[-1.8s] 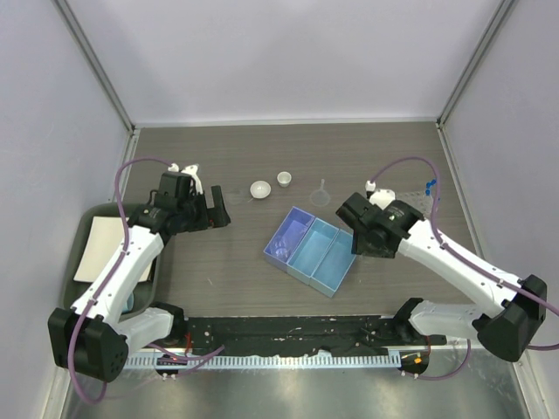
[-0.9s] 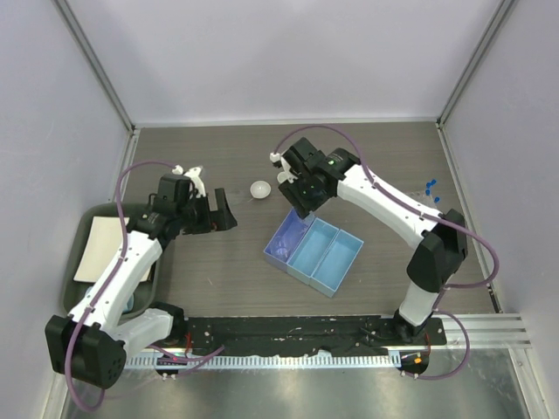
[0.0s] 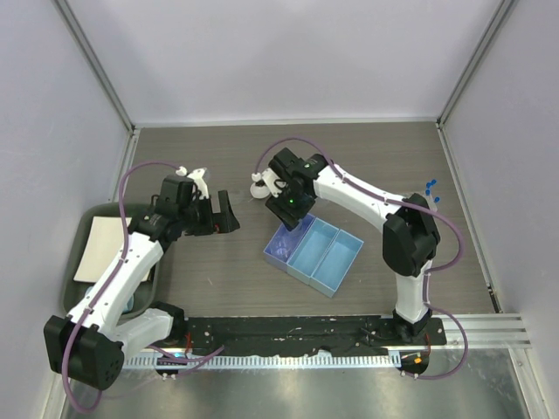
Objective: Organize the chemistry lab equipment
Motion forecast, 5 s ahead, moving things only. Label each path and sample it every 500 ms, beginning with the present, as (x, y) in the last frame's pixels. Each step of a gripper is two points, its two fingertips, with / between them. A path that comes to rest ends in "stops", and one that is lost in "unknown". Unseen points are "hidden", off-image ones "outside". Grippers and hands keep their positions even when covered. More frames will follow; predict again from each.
small white crucible: hidden hidden hidden hidden (284, 179) (284, 179) (284, 179) (284, 179) (287, 179) (295, 186) (314, 231)
robot's right gripper: (290, 229)/(299, 217) (291, 235)/(300, 223) (292, 235)/(301, 224) (284, 228)/(297, 213) (275, 180)/(296, 166) (288, 176)/(305, 174) (282, 175)/(297, 174) (285, 180)/(297, 180) (289, 182)/(291, 182) (298, 185)/(300, 185) (320, 232)/(323, 232)

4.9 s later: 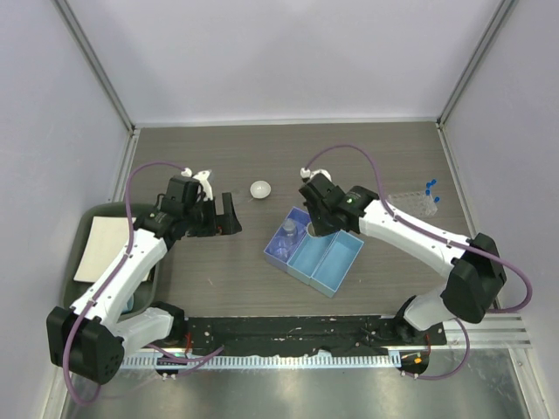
small white crucible: (314, 229) (309, 247) (308, 256) (307, 262) stops
robot's right gripper: (319, 229)/(321, 228) (315, 248)/(317, 247) (309, 258)/(311, 257) (301, 266)/(312, 260) (292, 237)/(309, 227) (276, 206)/(292, 198) (270, 187)/(286, 185) (264, 197)/(278, 196) (265, 192)/(277, 193) (265, 190)/(272, 191) (268, 192)/(269, 192)

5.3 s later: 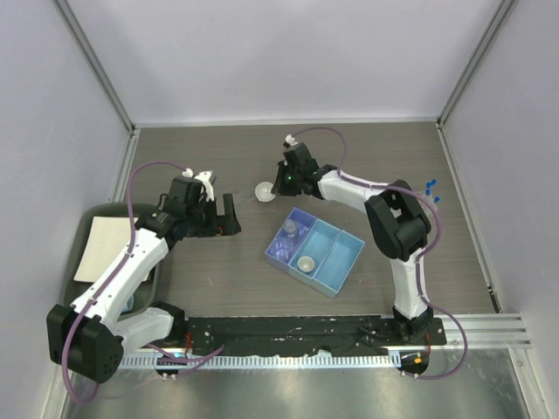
white evaporating dish: (266, 191) (282, 177) (323, 214) (325, 237) (324, 244) (322, 245) stops
robot's right gripper: (274, 192)/(274, 192) (292, 175)/(293, 175) (334, 211)/(335, 211) (333, 235)/(333, 235) (329, 235)/(330, 235) (325, 240)/(326, 239) (322, 238)/(332, 230) (318, 193)/(332, 187) (320, 189)/(333, 188) (316, 187)/(326, 186) (321, 185)/(324, 185)

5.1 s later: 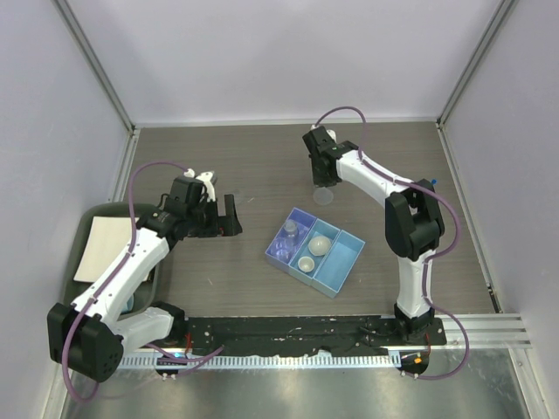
clear plastic funnel: (323, 194) (340, 195) (344, 226) (340, 255) (337, 262) (334, 269) hidden hidden hidden (332, 273) (332, 273)
robot's left gripper: (213, 231)/(241, 229) (213, 231)/(241, 229) (213, 231)/(241, 229) (213, 231)/(241, 229) (213, 231)/(241, 229) (213, 230)/(241, 229) (214, 231)/(242, 229) (214, 231)/(242, 230) (215, 231)/(243, 230) (216, 235)/(244, 233) (211, 224)/(237, 215)
robot's right gripper: (323, 185)/(326, 185) (346, 177)/(349, 176) (345, 224)/(348, 224) (339, 250)/(342, 249) (340, 257)/(343, 257) (335, 263)/(338, 262) (332, 269)/(335, 268) (330, 272)/(334, 271) (328, 276)/(339, 272) (323, 241)/(341, 234) (292, 182)/(304, 179)

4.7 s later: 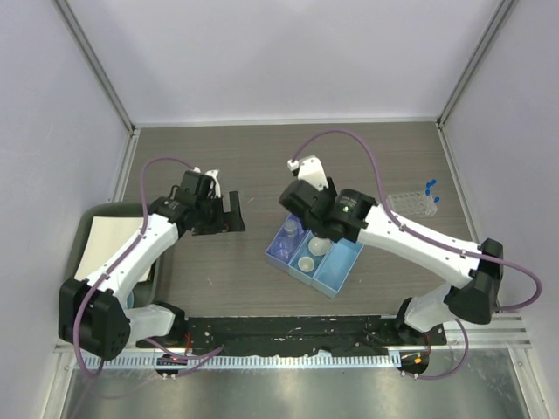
robot's left gripper: (215, 231)/(243, 227) (209, 223)/(232, 212) (220, 214)/(233, 204) (217, 211)/(226, 203) (212, 207)/(230, 189) (212, 207)/(230, 189) (210, 208)/(229, 190) (210, 208)/(229, 190) (210, 208)/(228, 191) (219, 202)/(228, 192) (223, 199)/(229, 192)
robot's right gripper: (311, 213)/(329, 207) (274, 178)/(285, 176) (244, 182)/(259, 181) (239, 185)/(254, 186) (237, 193)/(255, 195) (244, 189)/(263, 190) (251, 190)/(271, 187) (246, 196)/(250, 195) (244, 197)/(244, 197) stops

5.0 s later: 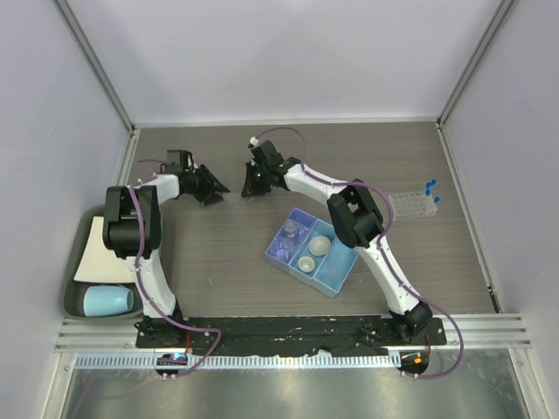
clear watch glass: (238, 196) (238, 196) (238, 195) (239, 195) (241, 199) (252, 185) (268, 198) (274, 210) (272, 214) stops
robot's left gripper: (223, 199)/(229, 191) (225, 197)/(229, 192) (230, 195)/(232, 193) (232, 193)/(232, 193) (231, 202)/(232, 202) (247, 182)/(247, 182) (265, 190)/(266, 190) (268, 213)/(268, 213) (267, 213)/(267, 213) (268, 214)/(268, 214) (268, 219)/(270, 211)
robot's right gripper: (243, 196)/(243, 196) (243, 196)/(243, 196) (243, 196)/(243, 196) (243, 196)/(249, 196) (265, 194)/(276, 194) (279, 189)/(291, 189) (288, 214)/(297, 215) (285, 212)/(290, 213) (284, 215)/(289, 216) (279, 215)/(283, 216) (279, 215)/(279, 215)

